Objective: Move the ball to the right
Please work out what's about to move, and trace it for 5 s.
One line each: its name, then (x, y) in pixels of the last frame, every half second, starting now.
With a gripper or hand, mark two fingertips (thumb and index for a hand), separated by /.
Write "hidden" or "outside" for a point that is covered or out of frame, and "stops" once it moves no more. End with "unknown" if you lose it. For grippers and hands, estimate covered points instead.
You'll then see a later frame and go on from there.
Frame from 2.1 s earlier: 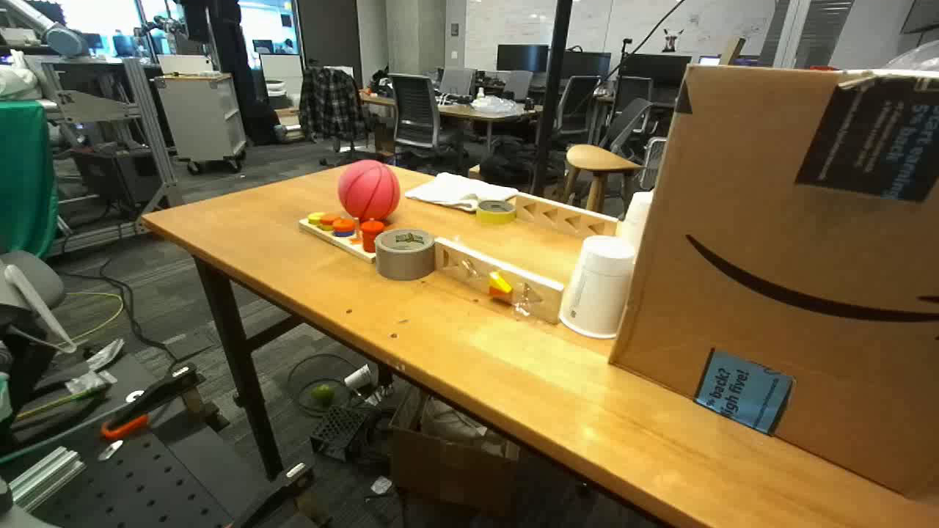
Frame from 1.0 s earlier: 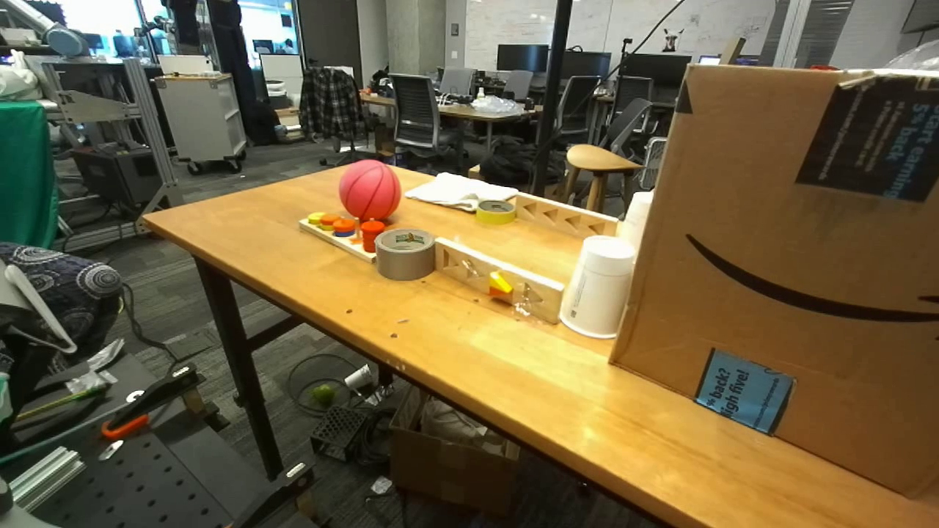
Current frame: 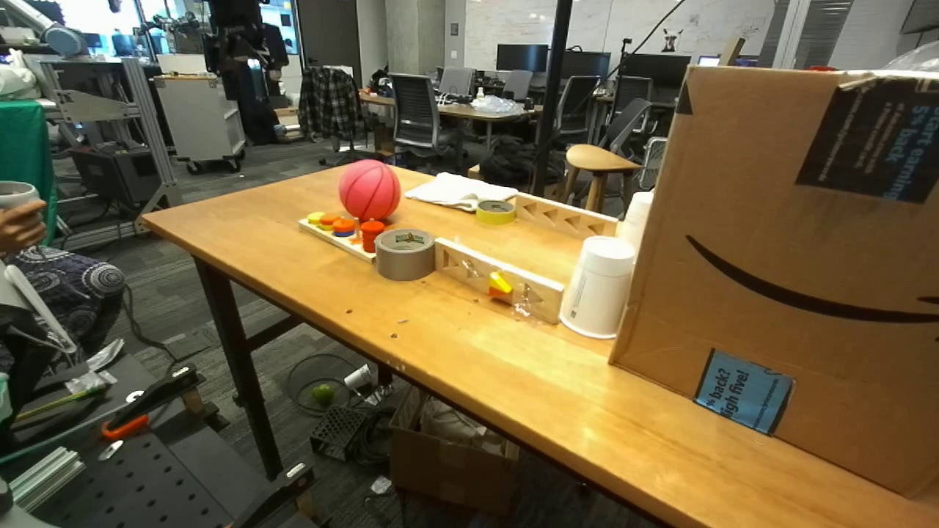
pink basketball: (370, 192) (370, 192) (370, 192) (370, 192) (370, 192) (371, 192) (394, 195) (428, 202) (431, 208) (417, 208) (399, 206)
white mug: (16, 208) (19, 233) (13, 263) hidden hidden hidden hidden hidden hidden hidden hidden
human hand: (4, 195)/(45, 204) (9, 220)/(48, 228) (13, 251)/(40, 263) outside outside outside outside outside outside outside outside
gripper: (276, 96)/(238, 100) (284, 111)/(246, 111) (308, 137)/(271, 136) (322, 156)/(286, 151) (334, 162)/(299, 154) (340, 176)/(305, 167) (383, 169)/(349, 164) (423, 96)/(385, 101) (339, 122)/(300, 124) (327, 146)/(288, 149) (331, 163)/(294, 165)

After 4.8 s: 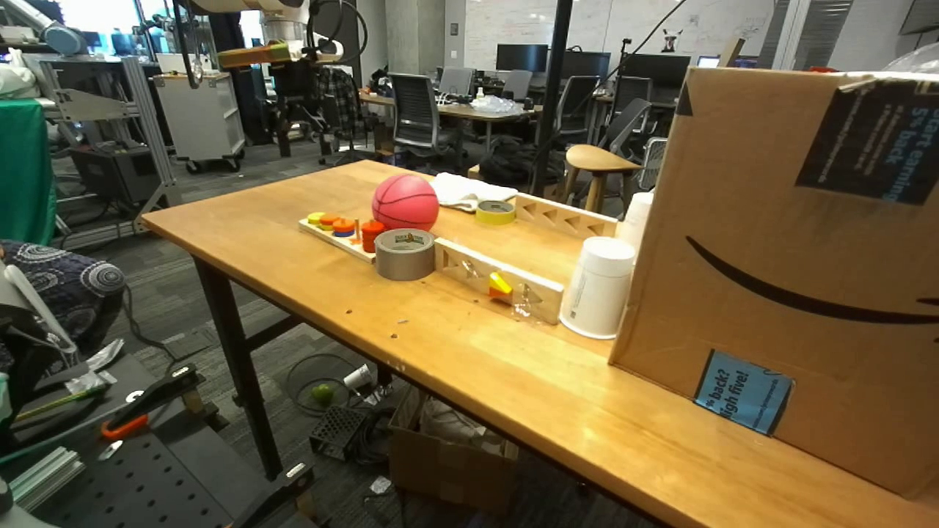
pink basketball: (405, 207) (390, 204) (384, 204) (421, 211) (452, 217) (452, 217) (452, 217) (452, 217) (454, 219) (479, 221) (548, 237)
gripper: (327, 155)/(289, 157) (339, 181)/(302, 182) (364, 194)/(329, 195) (445, 103)/(409, 123) (390, 126)/(354, 140) (361, 167)/(323, 177) (366, 181)/(328, 190) (393, 196)/(356, 204) (420, 204)/(382, 212) (457, 190)/(419, 201) (481, 150)/(442, 165)

